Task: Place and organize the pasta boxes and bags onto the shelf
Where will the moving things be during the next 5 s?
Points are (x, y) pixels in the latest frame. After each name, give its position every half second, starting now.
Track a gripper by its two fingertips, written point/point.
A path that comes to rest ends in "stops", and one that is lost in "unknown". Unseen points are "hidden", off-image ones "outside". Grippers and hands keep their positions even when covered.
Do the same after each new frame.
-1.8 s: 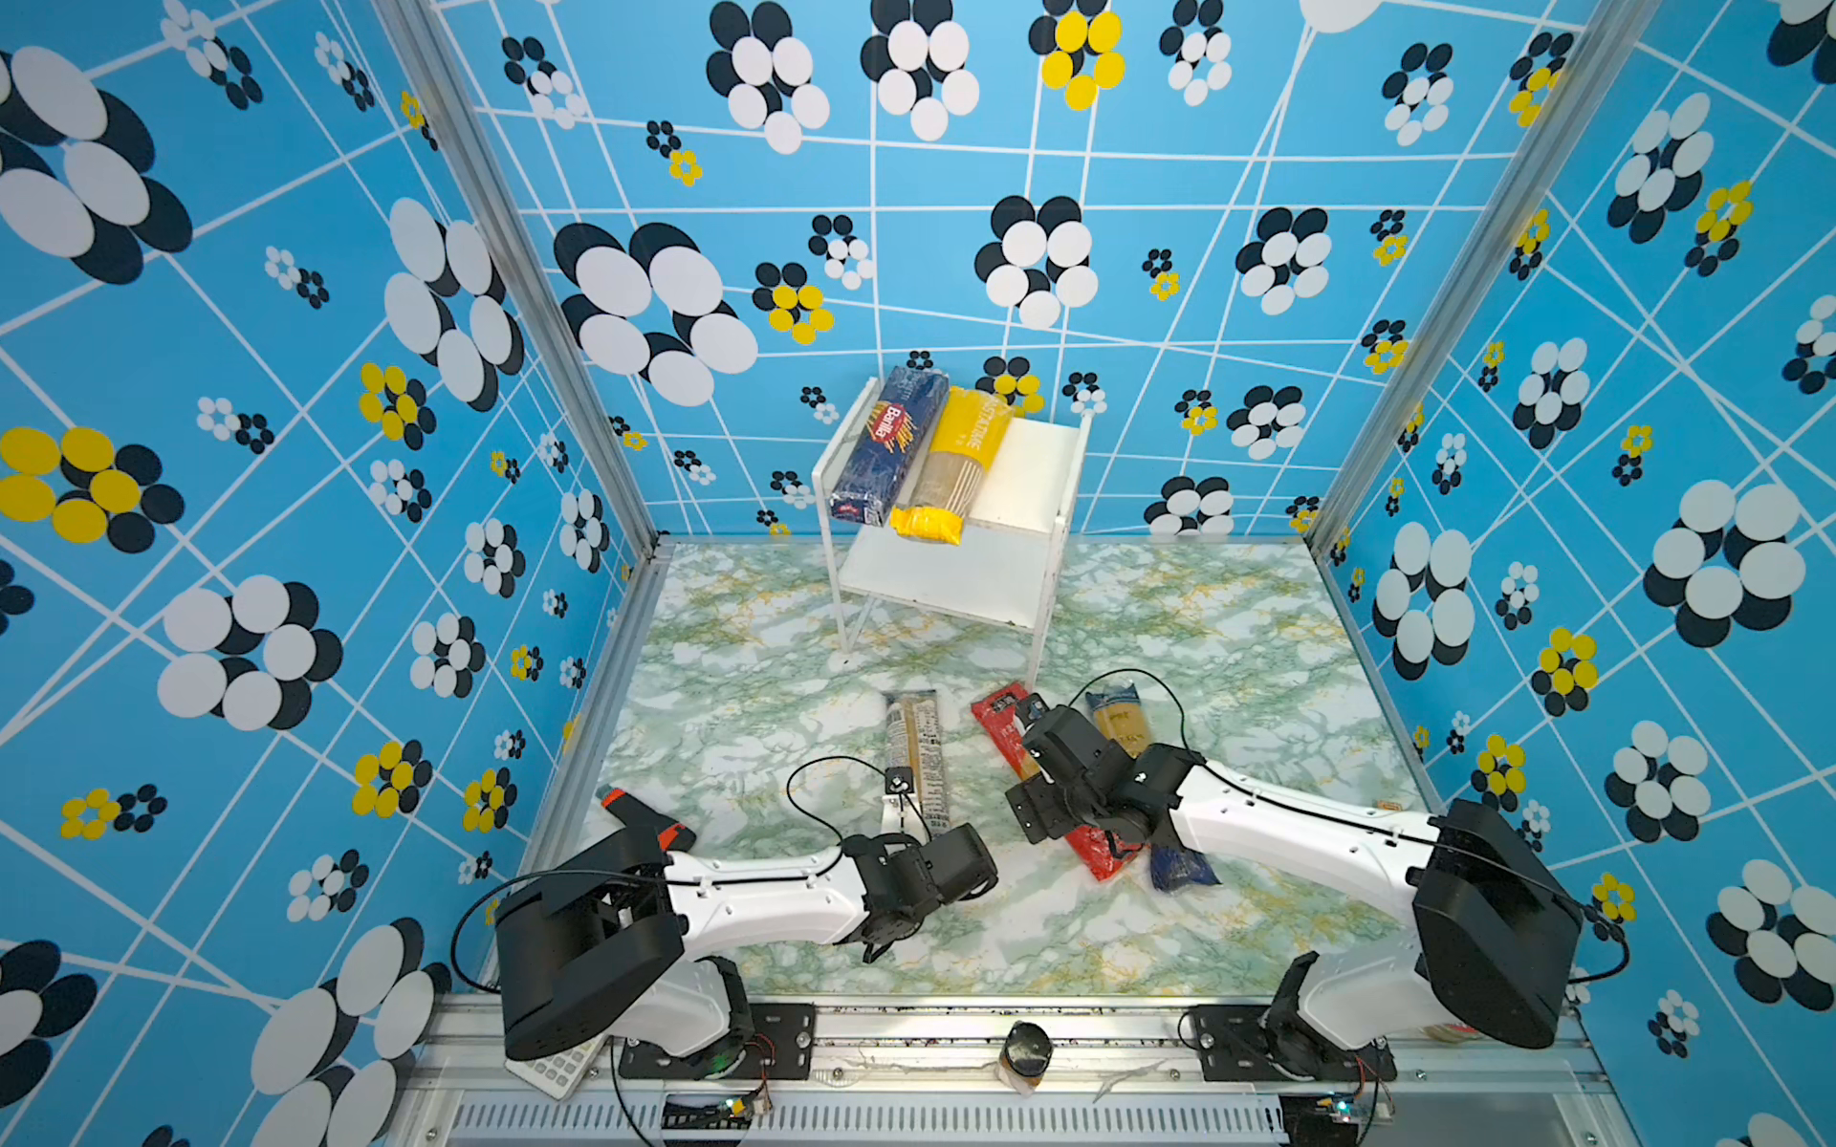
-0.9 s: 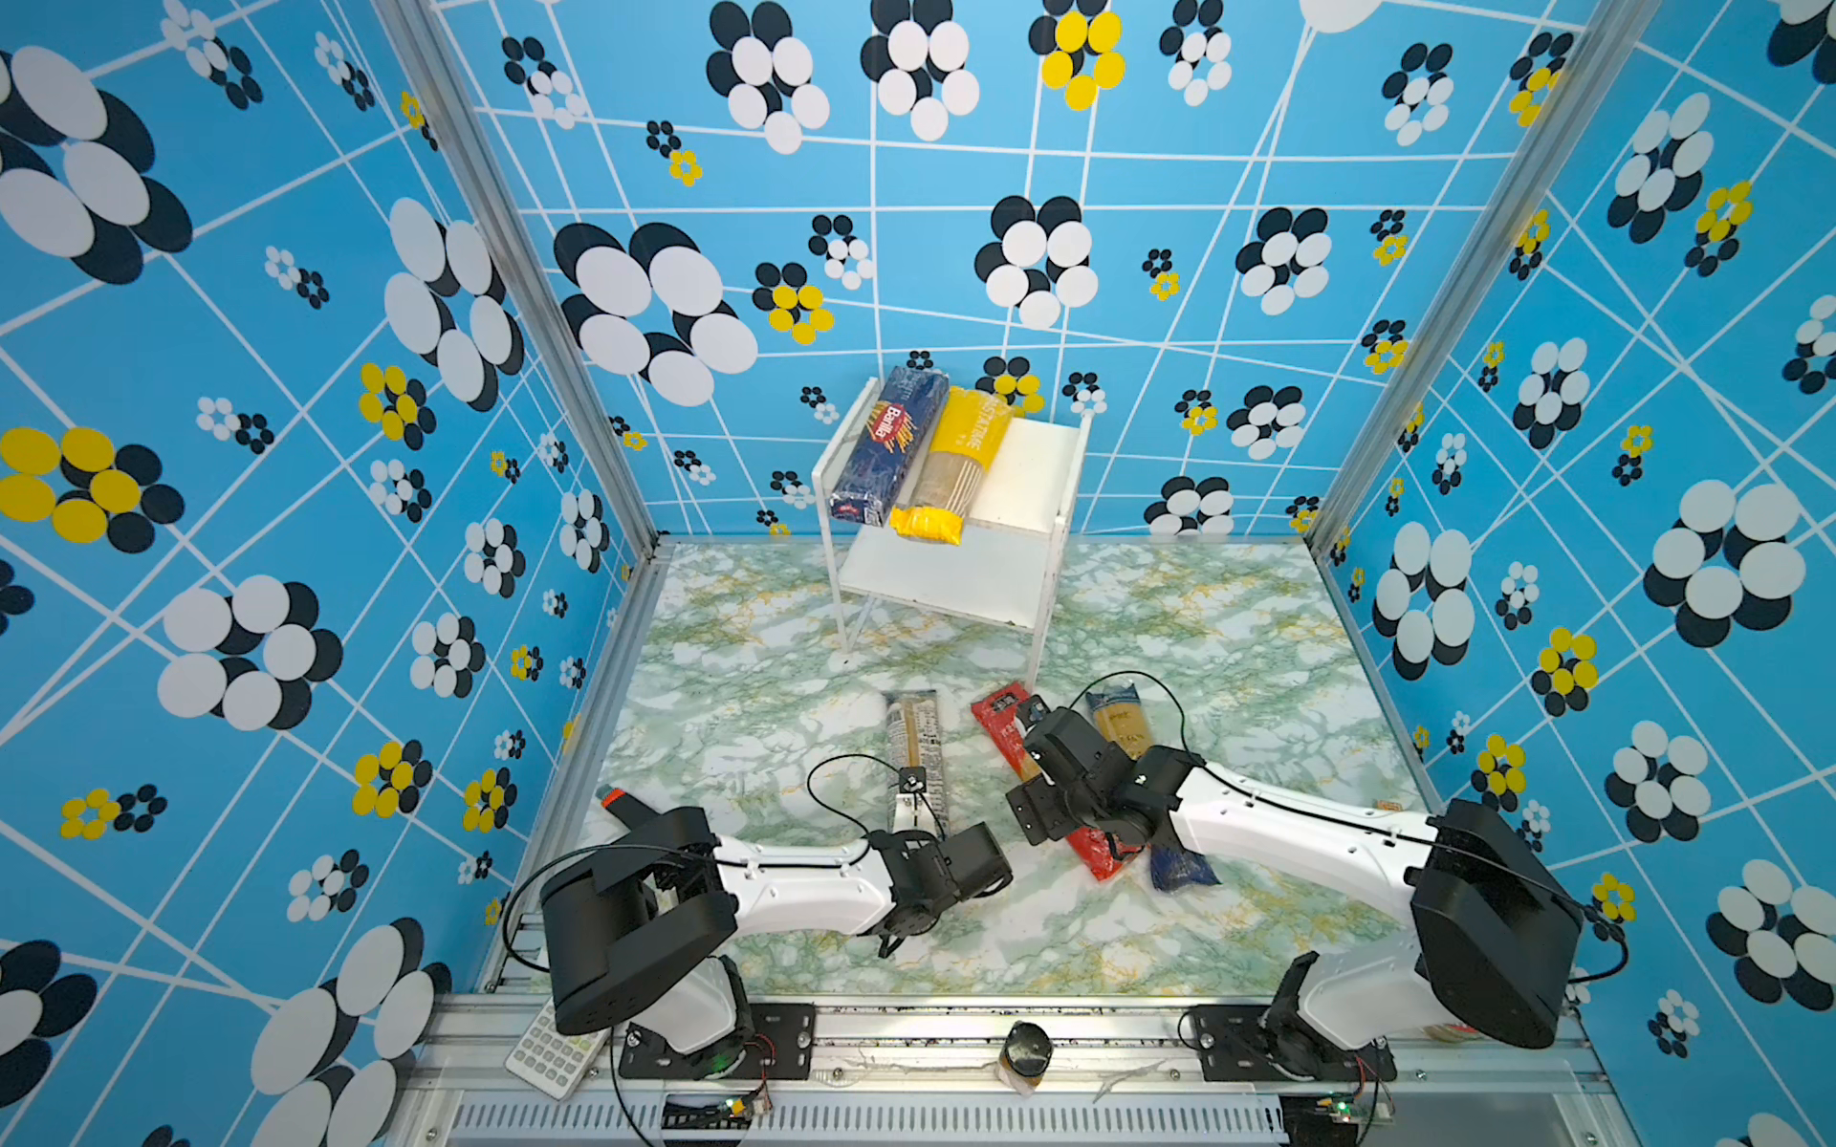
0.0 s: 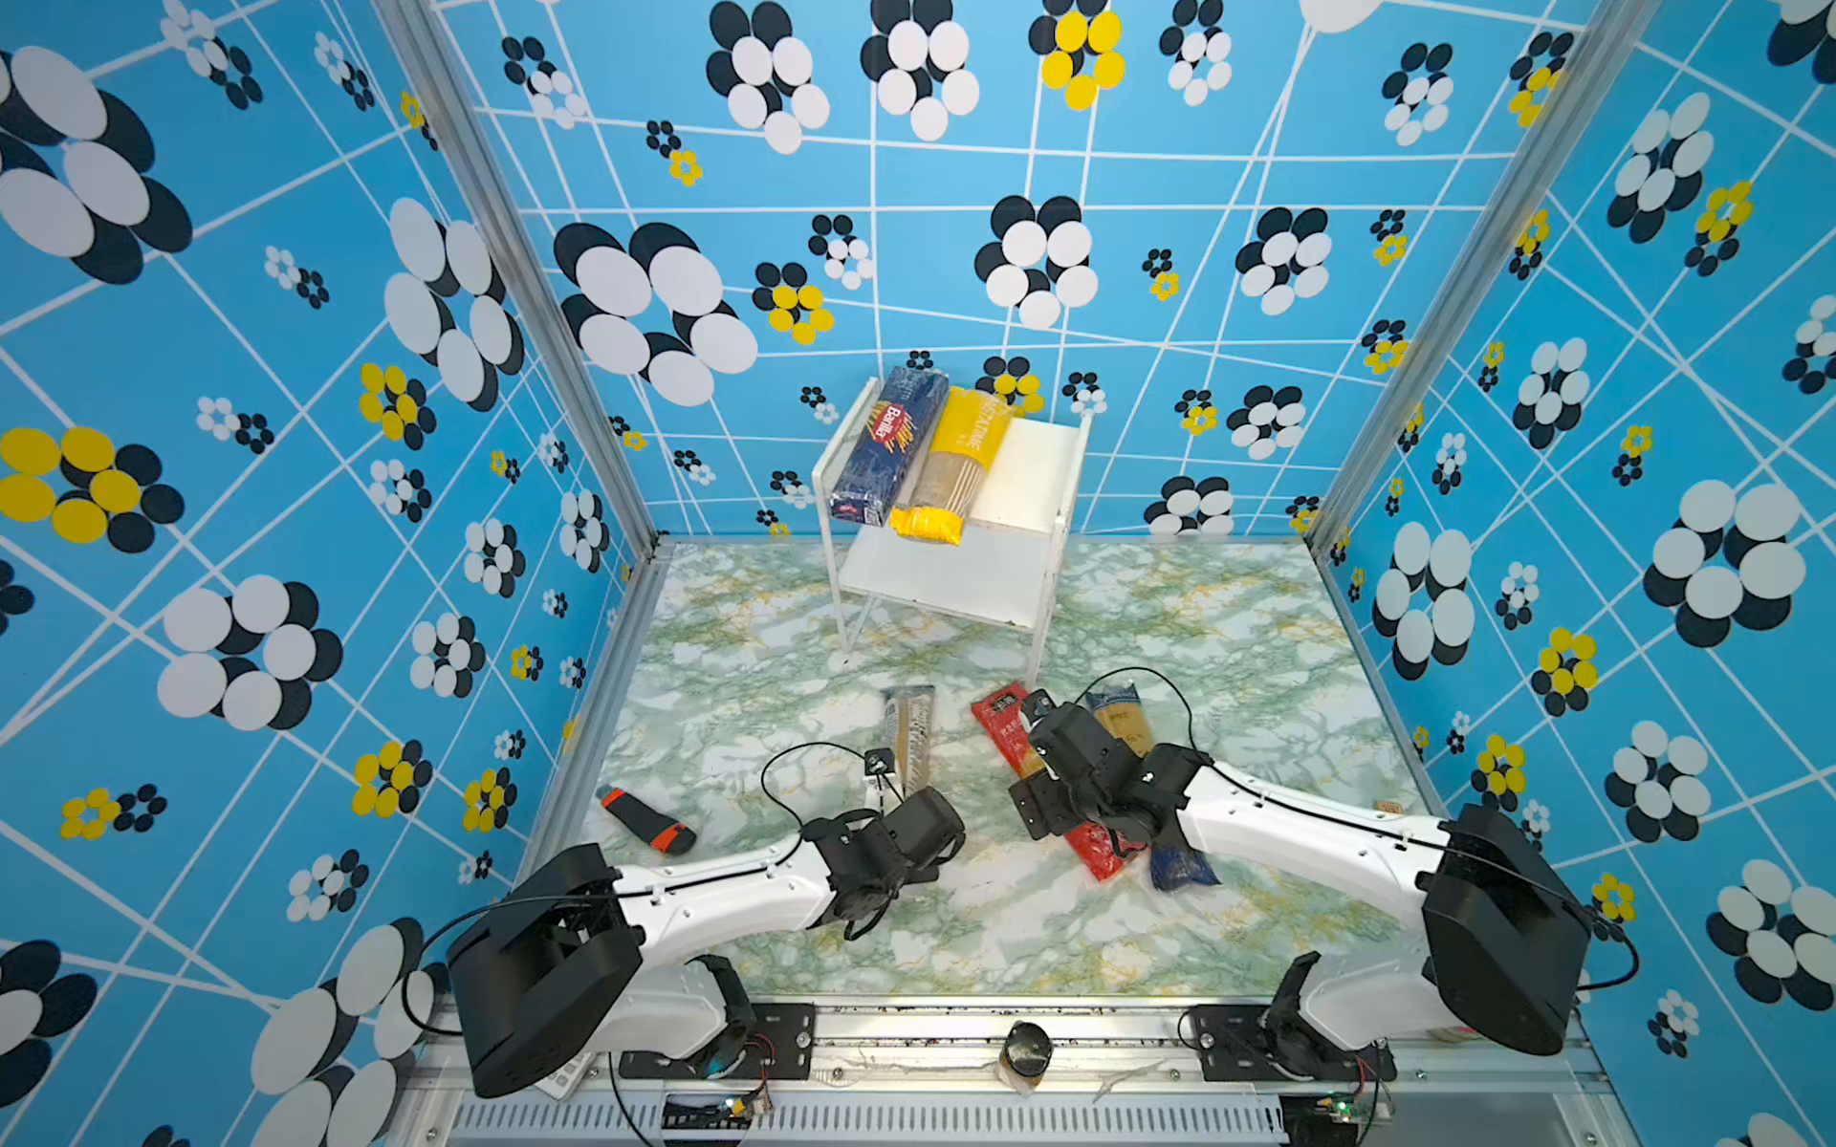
white-labelled spaghetti bag: (904, 774) (891, 777) (886, 763) (916, 726) (995, 617) (1063, 470) (1058, 422) (1034, 441) (1031, 445) (1031, 451) (1033, 466)
robot's left gripper: (897, 841)/(913, 839) (878, 845)/(897, 841) (860, 843)/(878, 838) (877, 821)/(892, 819) (944, 717)/(957, 719) (1036, 546)/(1057, 548) (1009, 492)/(1033, 492) stops
robot's right gripper: (1019, 797)/(1079, 764) (1023, 797)/(1083, 763) (1026, 795)/(1086, 762) (1041, 783)/(1102, 754) (1052, 789)/(1112, 760) (1055, 795)/(1115, 767) (1058, 791)/(1119, 764) (1060, 795)/(1121, 768) stops

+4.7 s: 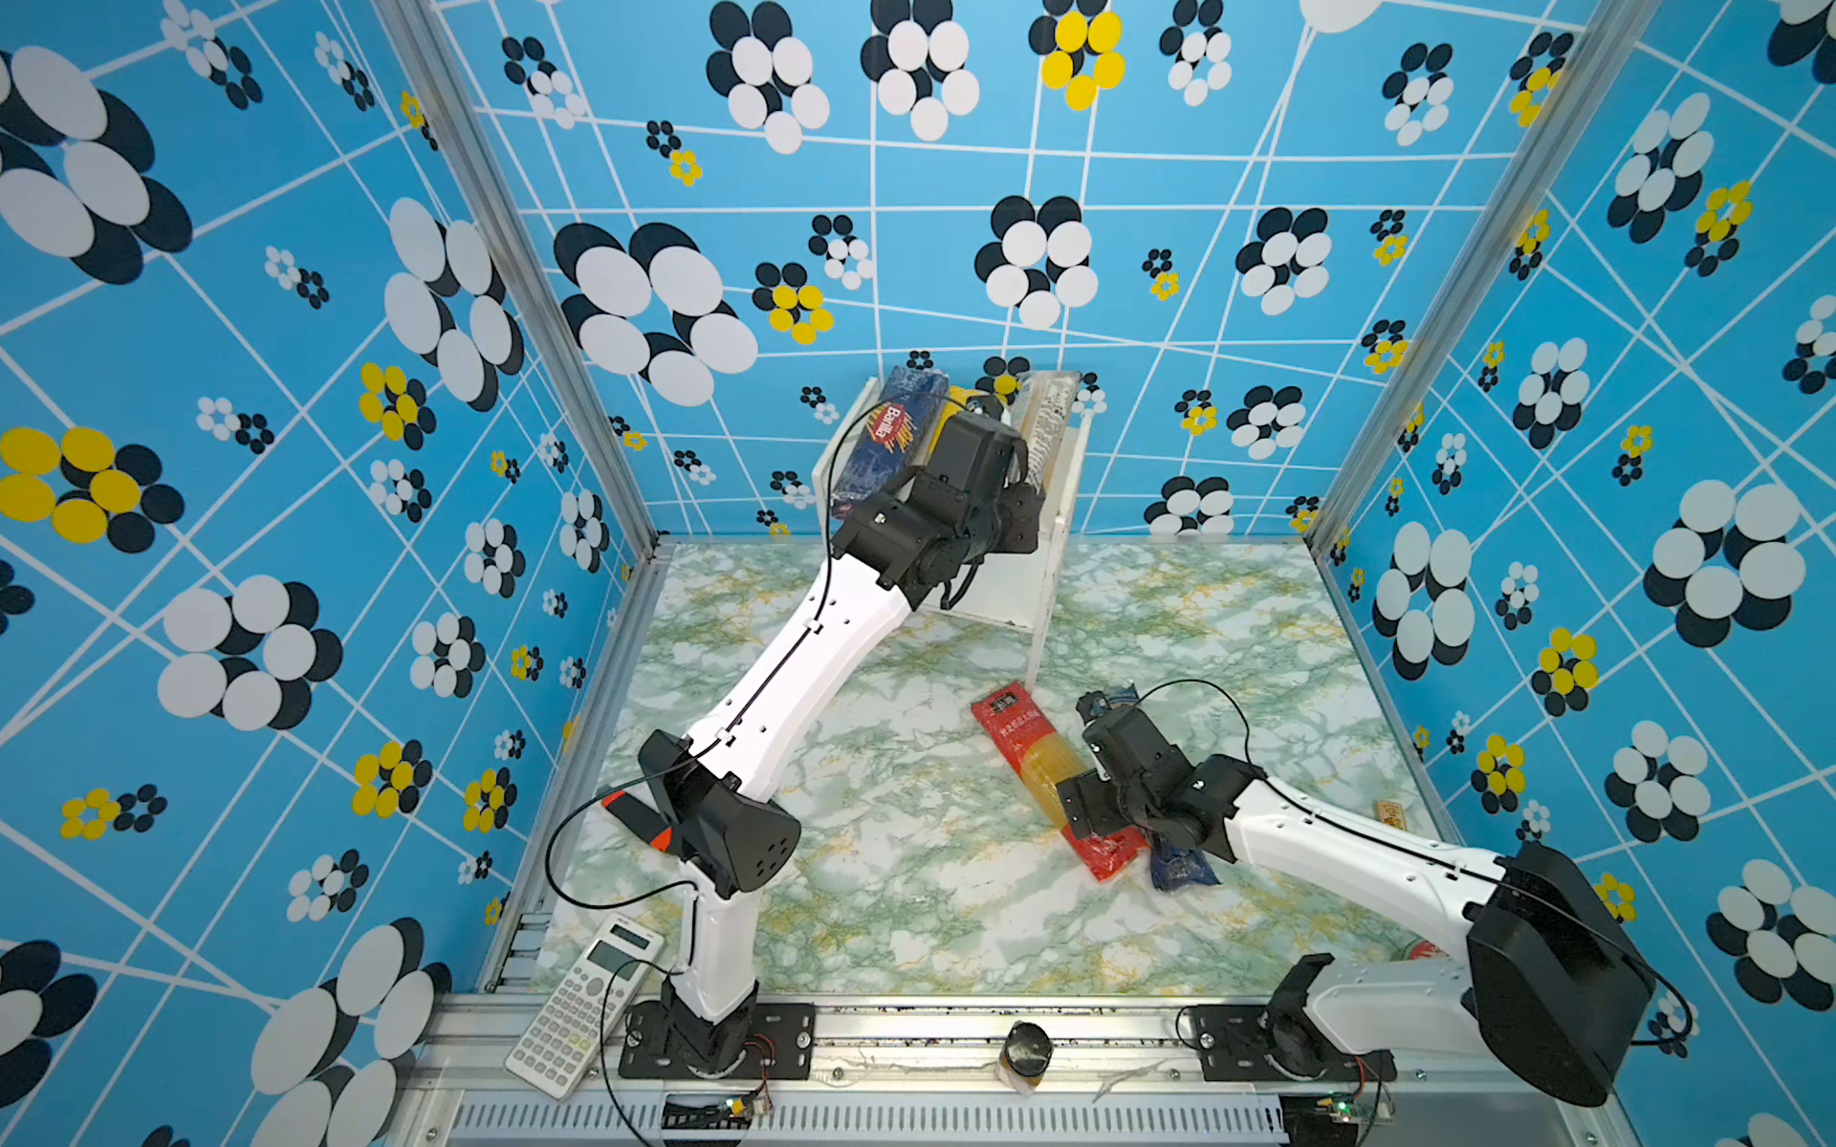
red spaghetti bag: (1053, 777) (1053, 777) (1053, 777) (1053, 777) (1053, 777) (1053, 777) (1051, 781) (1004, 790) stops
robot's left gripper: (1003, 506)/(1030, 506) (1005, 500)/(1035, 500) (1000, 472)/(1075, 471) (983, 478)/(1069, 484) (927, 599)/(1006, 614) (887, 706)/(959, 708) (870, 749)/(940, 741) (871, 760)/(940, 749) (889, 785)/(957, 781) (927, 817)/(997, 826) (923, 814)/(993, 821)
robot's right gripper: (1064, 797)/(1127, 771) (1068, 800)/(1133, 774) (1068, 799)/(1133, 773) (1070, 796)/(1136, 770) (1080, 766)/(1150, 743) (1091, 766)/(1159, 742) (1094, 774)/(1158, 749) (1030, 804)/(1092, 774) (1020, 818)/(1081, 788) (1036, 817)/(1098, 787) (1019, 840)/(1077, 809)

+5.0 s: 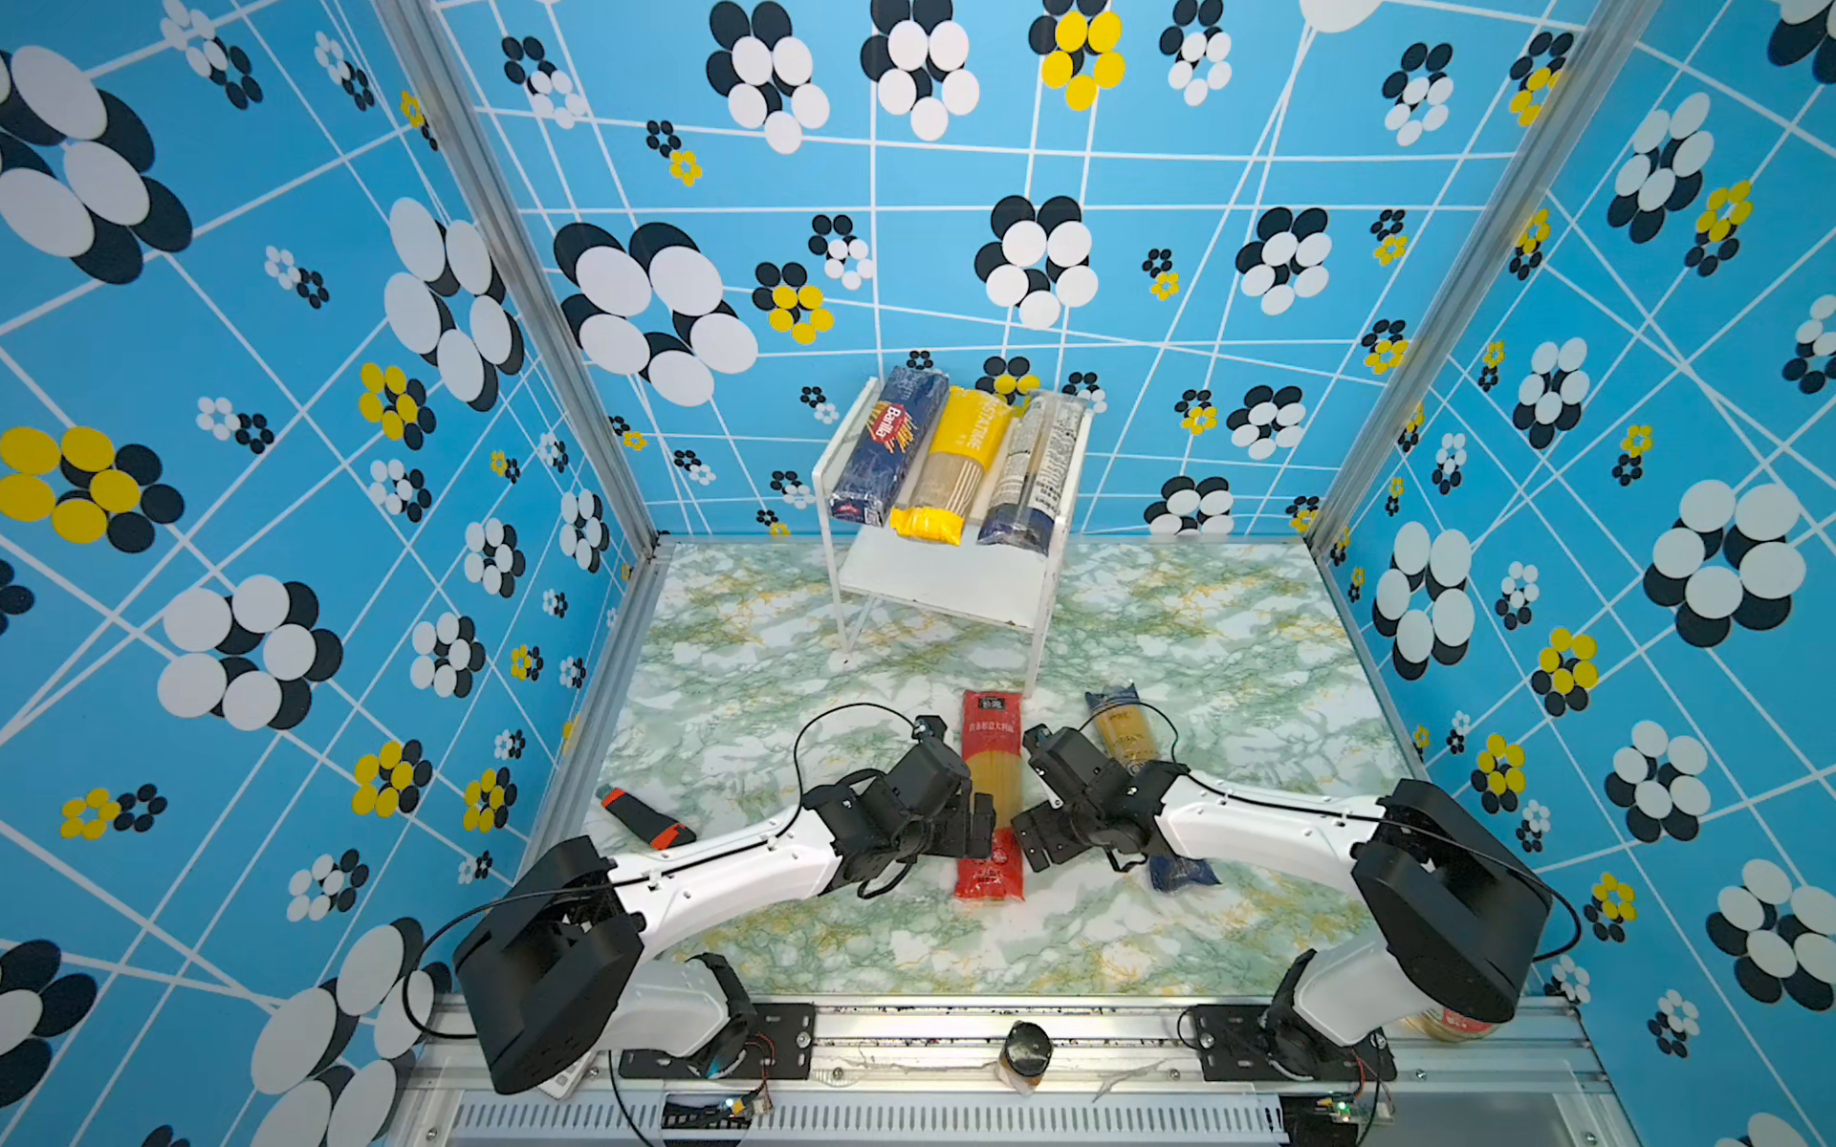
red spaghetti bag: (990, 791) (970, 786) (971, 786) (975, 786) (973, 786) (971, 786) (964, 784) (935, 783) (902, 778) (895, 753) (897, 708)
robot's left gripper: (923, 814)/(993, 821) (891, 831)/(961, 837) (898, 830)/(966, 844) (916, 833)/(982, 861) (919, 832)/(984, 862) (923, 835)/(974, 858) (937, 836)/(950, 841) (908, 851)/(922, 856) (868, 834)/(882, 835) (876, 825)/(889, 825) (879, 779)/(890, 776)
robot's right gripper: (1019, 840)/(1077, 809) (978, 838)/(1034, 805) (1014, 810)/(1074, 778) (1042, 807)/(1104, 780) stops

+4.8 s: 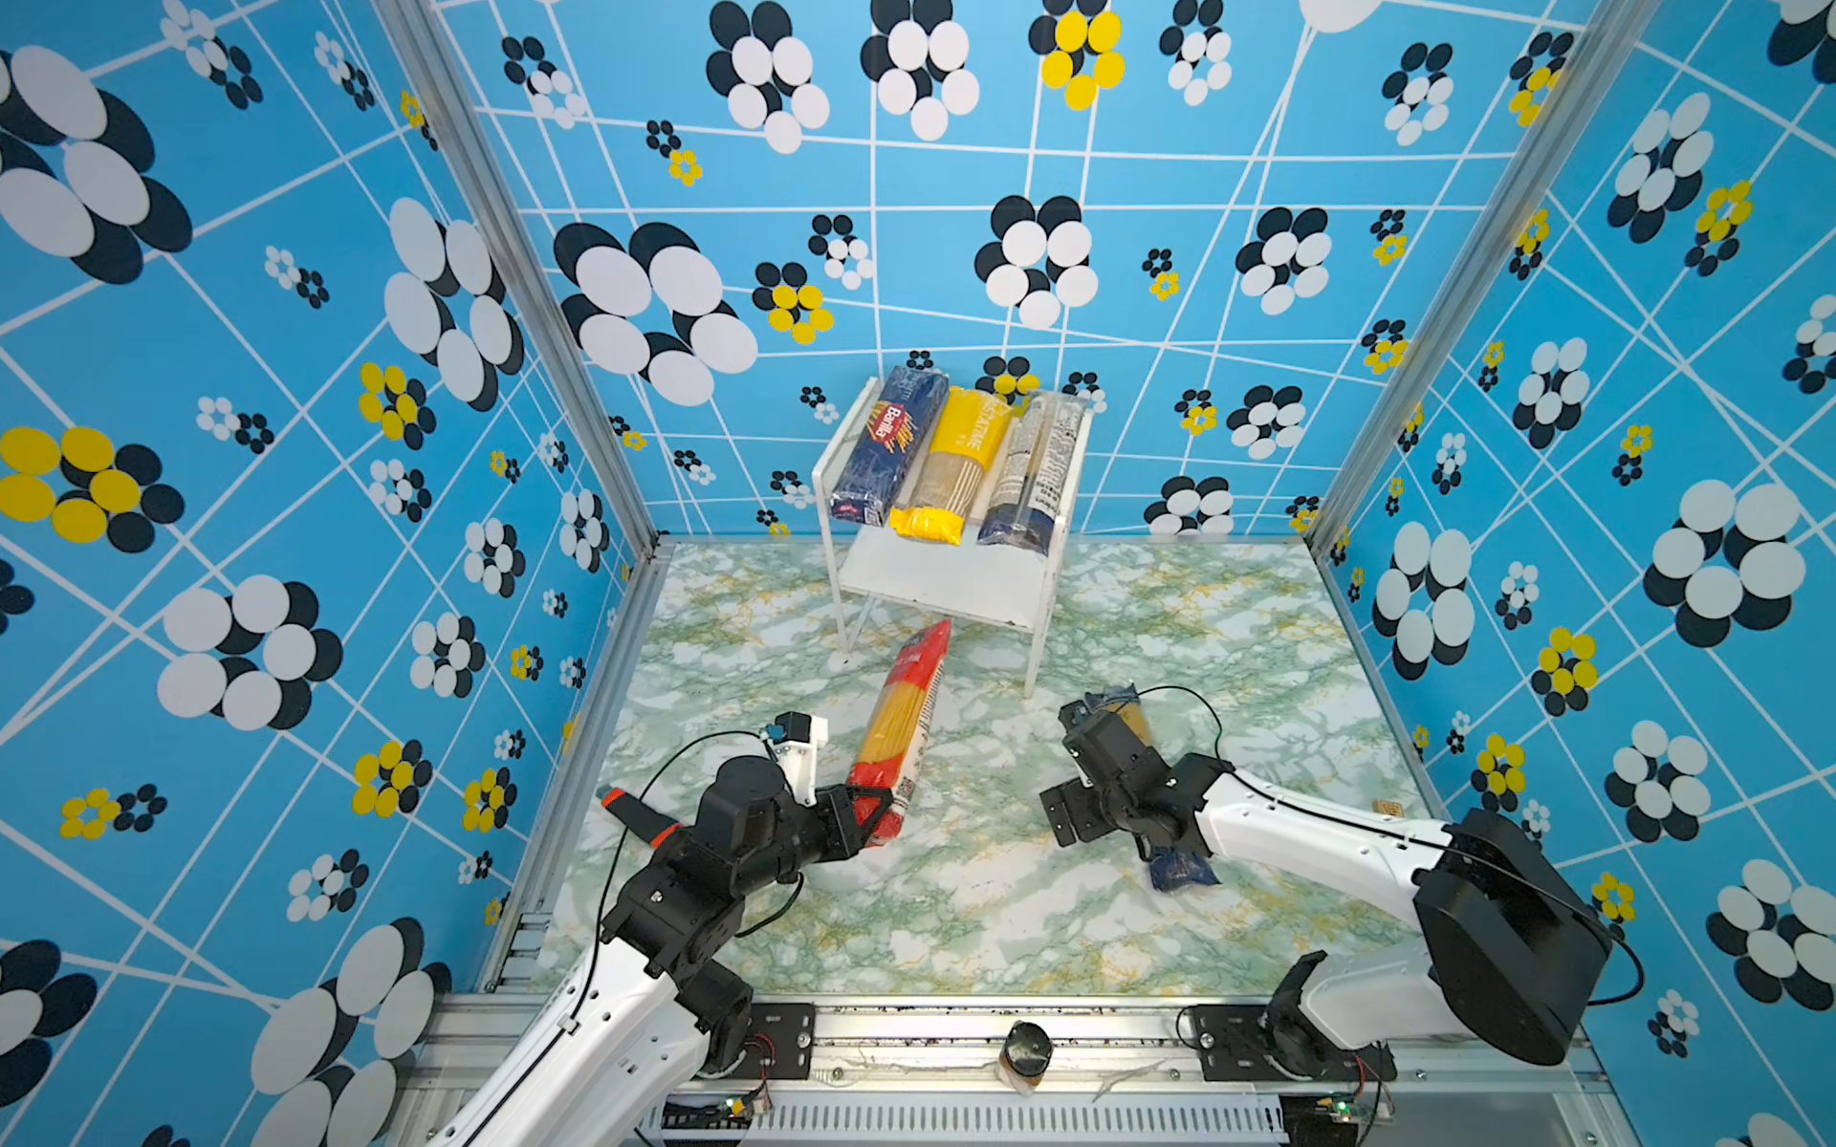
red spaghetti bag: (898, 728) (895, 677) (886, 631) (892, 588) (896, 564) stops
robot's left gripper: (879, 797)/(890, 794) (882, 746)/(890, 742) (879, 684)/(887, 679) (888, 635)/(895, 629) (890, 611)/(898, 605) (894, 604)/(901, 599) (892, 592)/(901, 588) (889, 598)/(898, 594) (875, 611)/(885, 608) (883, 622)/(895, 620) (880, 605)/(892, 604)

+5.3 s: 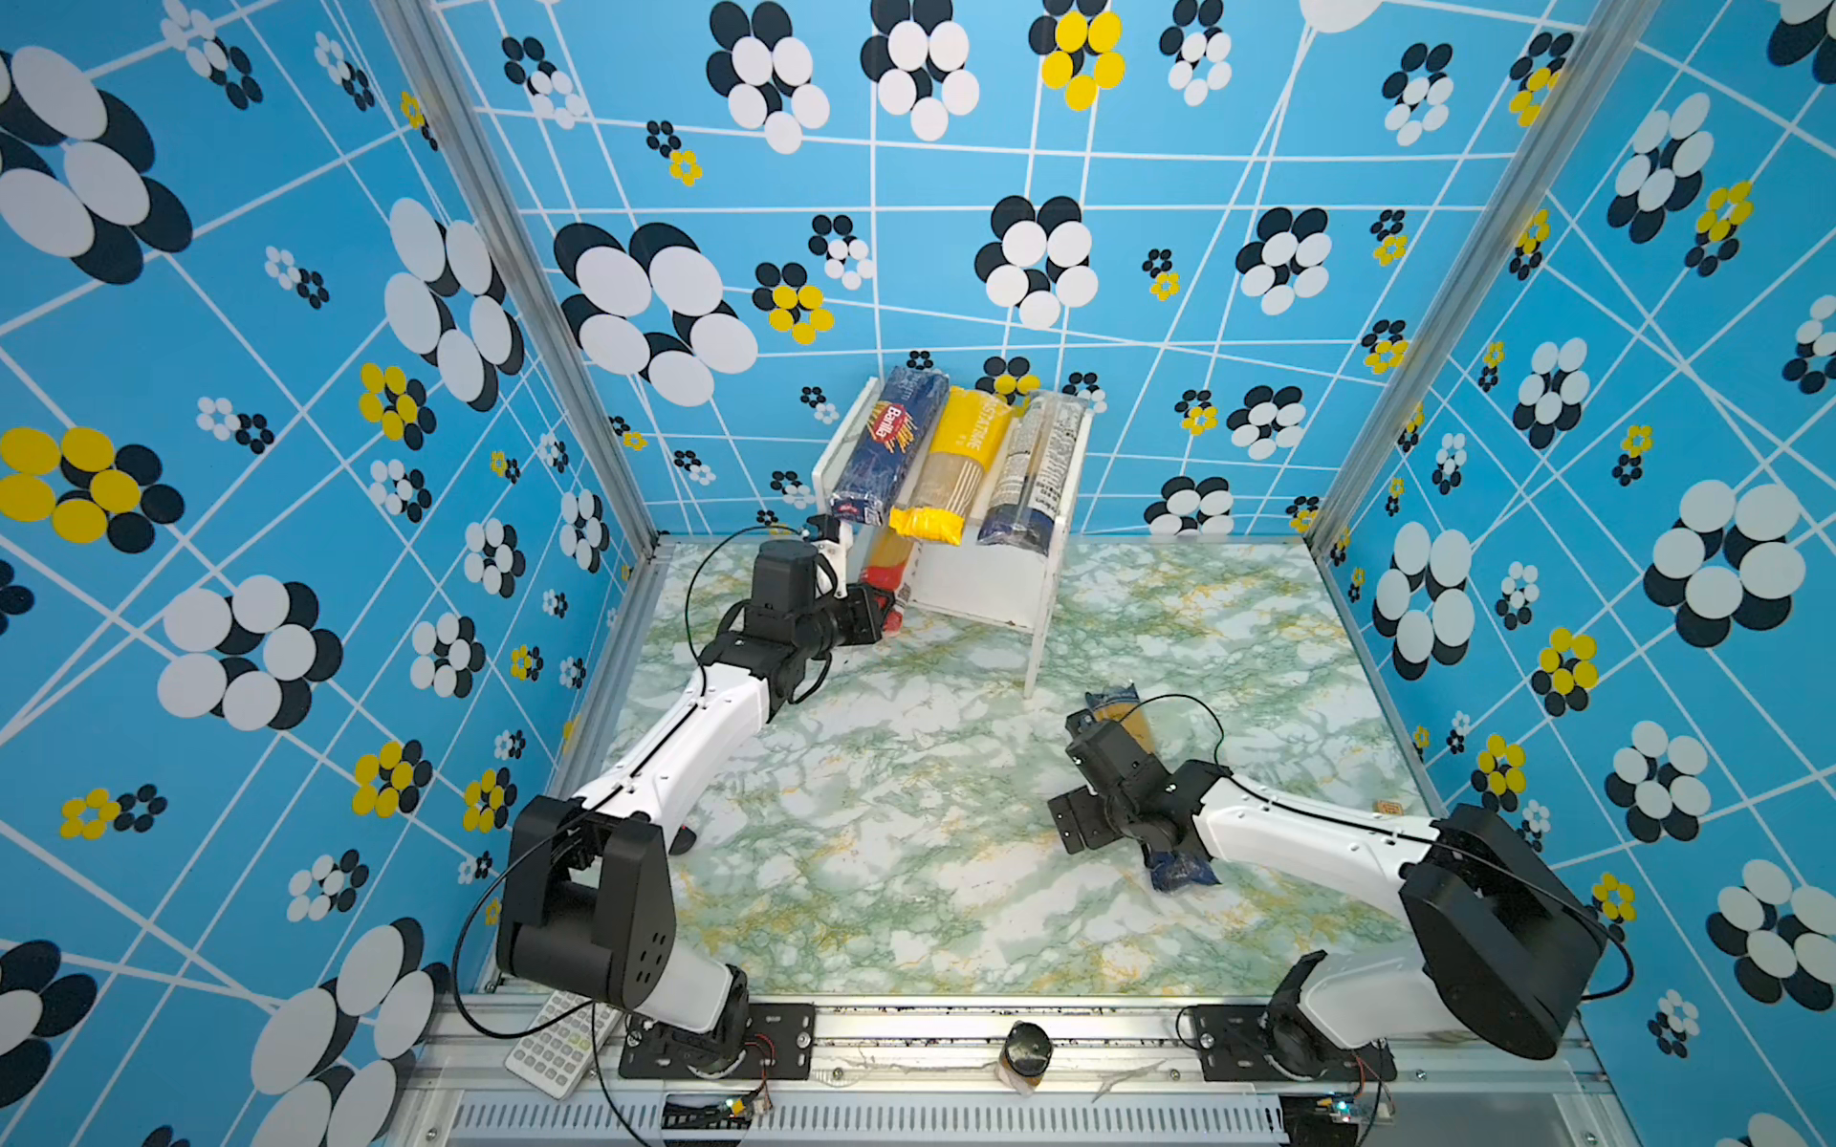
robot's left gripper: (880, 596)/(893, 595) (886, 590)/(898, 589) (882, 594)/(895, 593) (880, 602)/(893, 601) (879, 591)/(898, 590) (874, 585)/(903, 586) (858, 610)/(901, 614) (867, 638)/(922, 649) (869, 641)/(920, 650) (869, 637)/(919, 643) (847, 645)/(908, 654)

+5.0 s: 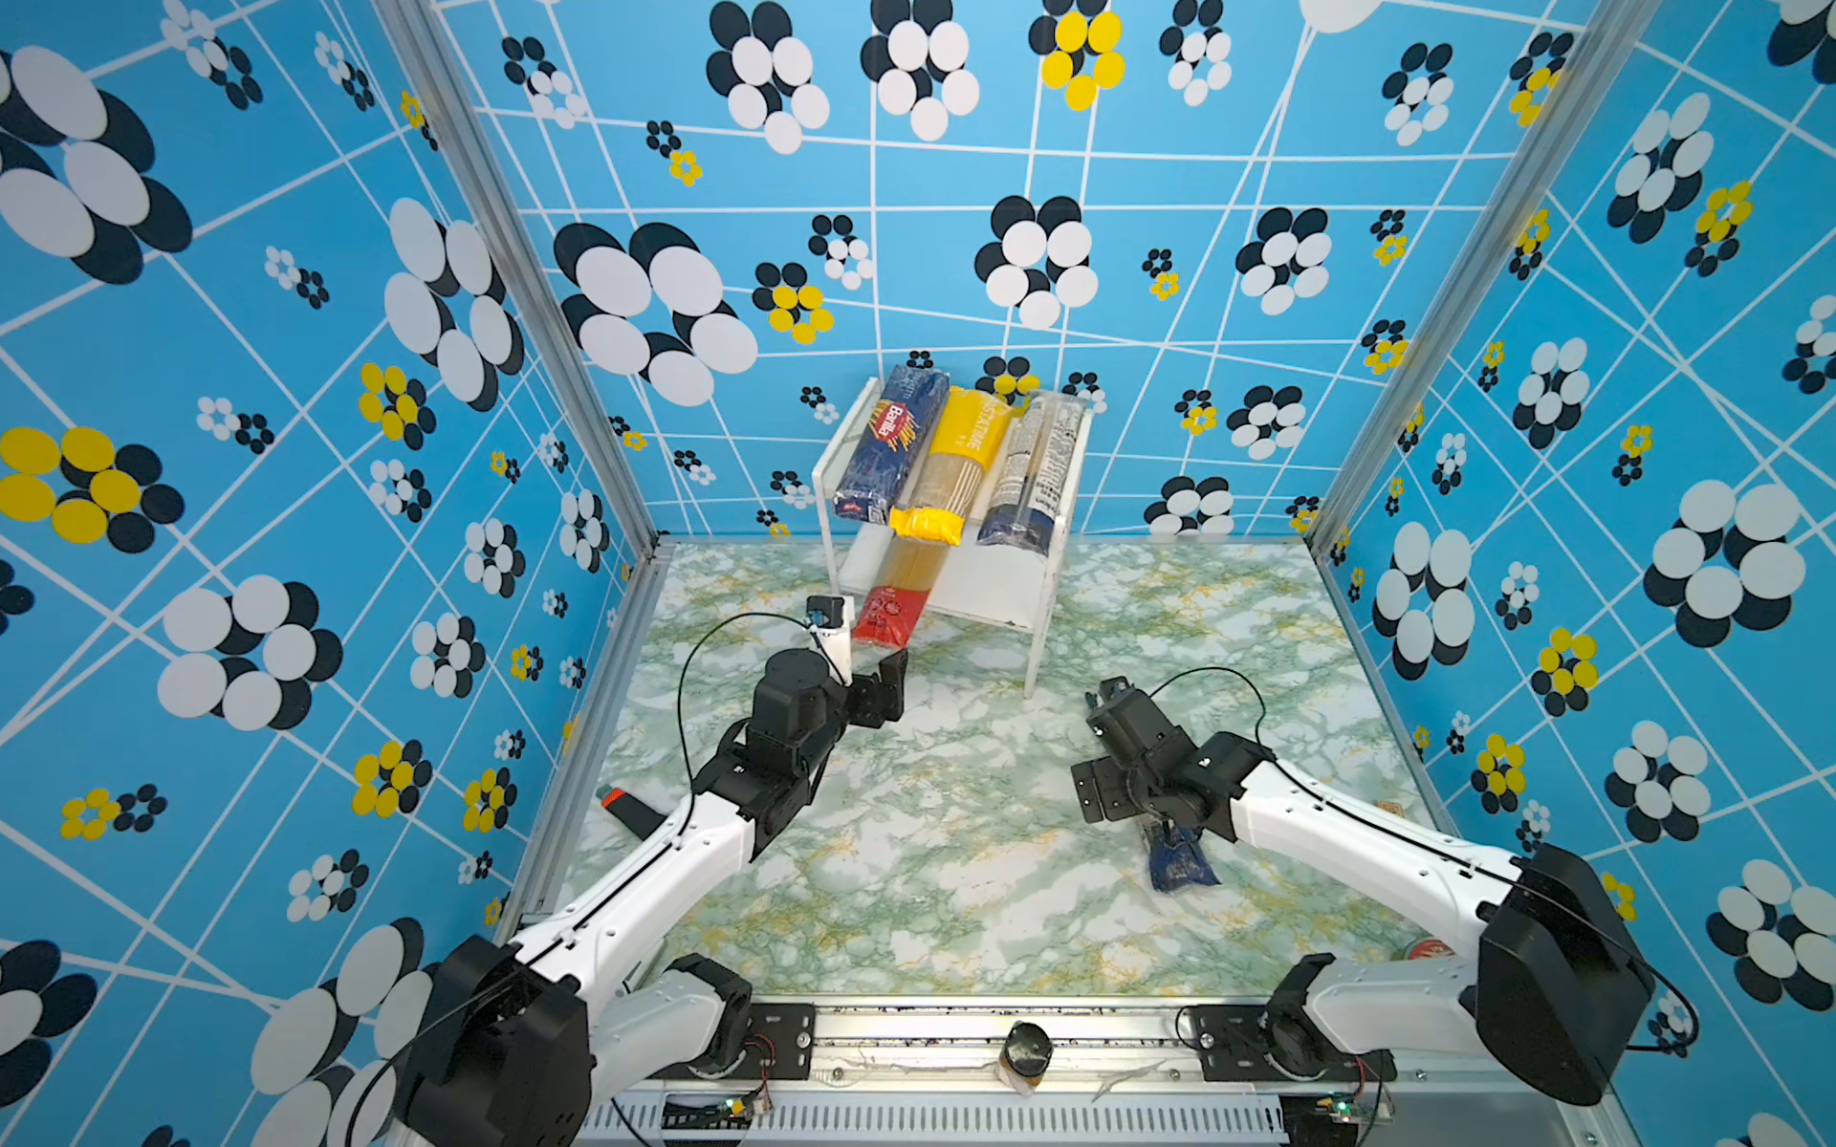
navy and clear spaghetti bag: (1147, 783) (1147, 783) (1121, 775) (1085, 764) (1073, 760) stops
robot's left gripper: (845, 647)/(906, 655) (855, 705)/(919, 718) (856, 734)/(919, 744) (858, 734)/(922, 744) (886, 753)/(947, 773) (913, 765)/(971, 795) (930, 785)/(986, 822) (941, 784)/(996, 823) (953, 785)/(1006, 827) (964, 791)/(1014, 839) (983, 785)/(1028, 839)
robot's right gripper: (1085, 785)/(1155, 766) (1129, 798)/(1203, 793) (1110, 823)/(1176, 819) (1020, 803)/(1071, 814) (1026, 796)/(1078, 804) (1110, 759)/(1176, 777) (1123, 680)/(1181, 706) (1098, 681)/(1147, 707) (1078, 698)/(1125, 723) (1086, 706)/(1137, 730) (1118, 699)/(1174, 724)

